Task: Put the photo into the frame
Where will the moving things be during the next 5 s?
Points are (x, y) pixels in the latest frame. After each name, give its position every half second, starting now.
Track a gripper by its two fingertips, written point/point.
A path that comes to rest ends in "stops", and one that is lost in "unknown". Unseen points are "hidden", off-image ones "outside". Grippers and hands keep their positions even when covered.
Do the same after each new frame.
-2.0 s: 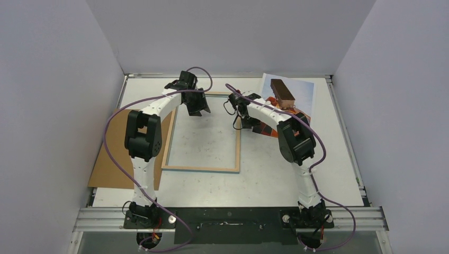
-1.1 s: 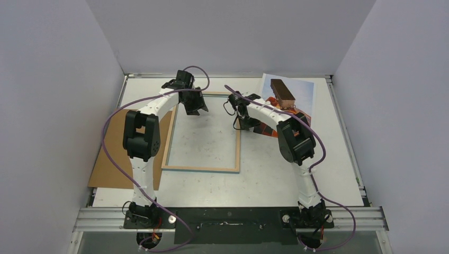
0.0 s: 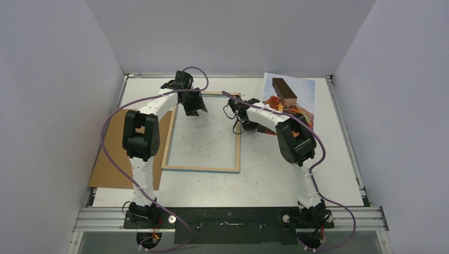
hot-air balloon photo: (286, 106) (294, 115) (314, 143) (316, 151) (316, 152) (316, 152) (316, 152) (316, 152) (318, 154) (322, 162) (324, 166)
robot's left gripper: (199, 114)/(207, 111) (200, 114)/(208, 110) (201, 116)/(208, 112) (203, 114)/(213, 110) (231, 98)/(244, 97) (242, 100)/(254, 100) (243, 103)/(256, 102) (243, 112)/(254, 110) (246, 122)/(256, 121) (247, 140)/(256, 141) (243, 147)/(253, 148)
robot's right gripper: (255, 128)/(256, 128) (277, 139)/(278, 138) (286, 163)/(287, 163) (272, 152)/(288, 156) (279, 108)/(292, 116) (296, 97)/(308, 107) (303, 103)/(316, 113) (299, 100)/(311, 109) (295, 102)/(307, 112) (293, 114)/(305, 124) (282, 119)/(298, 126)

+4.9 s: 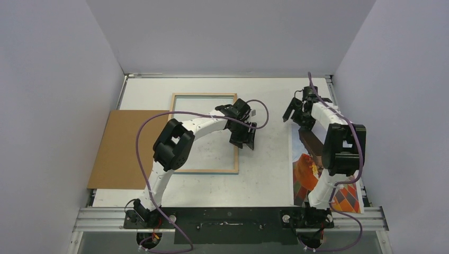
robot's left gripper: (243, 147)/(253, 148) (242, 144)/(251, 144) (229, 141)/(239, 140) (218, 143)/(228, 141) (225, 136)/(234, 133) (246, 112)/(252, 110) (246, 121)/(252, 120) (242, 125)/(248, 124) (241, 127)/(247, 127) stops
robot's right gripper: (285, 121)/(300, 129) (265, 128)/(279, 132) (257, 141)/(275, 142) (253, 155)/(269, 156) (252, 165)/(269, 162) (257, 170)/(273, 165) (249, 166)/(263, 156) (249, 167)/(259, 154) (251, 162)/(258, 150) (248, 158)/(256, 144) (249, 169)/(255, 155)

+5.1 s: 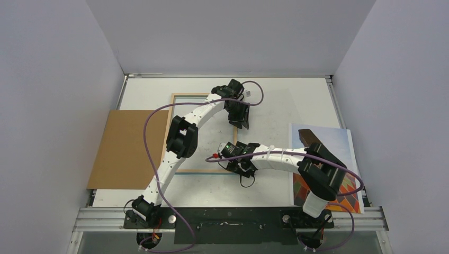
robot's left gripper: (241, 129)/(247, 129) (241, 129)/(247, 129) (241, 129)/(247, 129) (241, 129)/(247, 129) (241, 130)/(247, 130) (241, 131)/(246, 131) (241, 130)/(247, 130) (240, 129)/(249, 127) (240, 130)/(250, 126) (240, 125)/(250, 121) (244, 124)/(252, 119)
robot's right gripper: (249, 169)/(255, 154) (252, 165)/(256, 152) (253, 157)/(258, 146) (250, 159)/(255, 146) (252, 161)/(256, 149) (254, 155)/(258, 144) (260, 149)/(267, 138) (280, 123)/(296, 123) (294, 117)/(309, 124) (297, 110)/(310, 117) (291, 111)/(302, 117)

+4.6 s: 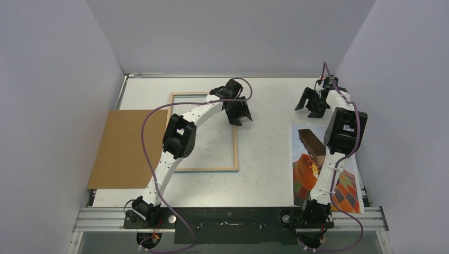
robot's left gripper: (241, 125)/(251, 120) (244, 123)/(252, 119) (247, 121)/(255, 118) (248, 119)/(256, 117) (246, 120)/(254, 119) (245, 124)/(254, 123) (223, 118)/(233, 117) (204, 116)/(215, 115) (200, 117)/(211, 114) stops
robot's right gripper: (295, 110)/(308, 117) (291, 111)/(302, 117) (279, 113)/(287, 120) (287, 113)/(297, 121) (293, 114)/(305, 121) (278, 110)/(291, 115) (281, 141)/(298, 142) (286, 167)/(302, 164) (287, 178)/(299, 174) (290, 182)/(299, 178) (292, 181)/(300, 177)

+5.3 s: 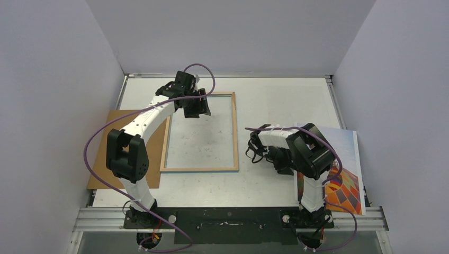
hot-air balloon photo: (328, 166) (329, 166) (330, 166) (332, 165) (334, 164) (333, 161) (333, 160) (333, 159) (333, 159) (335, 157) (339, 155)
robot's left gripper: (199, 116)/(210, 114) (199, 116)/(210, 114) (200, 116)/(210, 114) (199, 116)/(210, 113) (204, 125)/(214, 121) (234, 139)/(243, 137) (262, 153)/(271, 150) (282, 156)/(291, 154) (292, 154)/(302, 150) (296, 156)/(306, 152) (304, 155)/(311, 152)
robot's right gripper: (294, 173)/(300, 171) (296, 172)/(306, 167) (295, 161)/(302, 156) (289, 162)/(299, 158) (299, 165)/(308, 162) (308, 155)/(313, 154) (308, 153)/(314, 153) (314, 143)/(322, 145) (324, 132)/(333, 138) (330, 130)/(341, 136) (332, 131)/(343, 137)

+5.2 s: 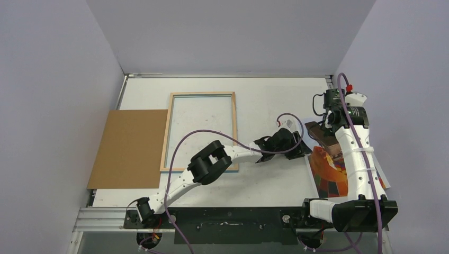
hot-air balloon photo: (341, 154) (337, 153) (332, 150) (332, 150) stops
robot's left gripper: (304, 154)/(311, 151) (302, 152)/(307, 150) (298, 147)/(303, 145) (298, 145)/(301, 144) (298, 143)/(299, 143) (288, 140)/(289, 140) (273, 130)/(275, 130) (253, 134)/(256, 133) (251, 130)/(254, 129) (246, 126)/(250, 126) (244, 124)/(248, 123)
robot's right gripper: (332, 132)/(343, 138) (326, 143)/(338, 149) (330, 148)/(344, 157) (318, 161)/(330, 171) (312, 163)/(322, 173) (302, 164)/(314, 172) (291, 147)/(308, 148) (271, 143)/(286, 144) (267, 140)/(282, 143) (266, 150)/(281, 152) (265, 141)/(279, 140)

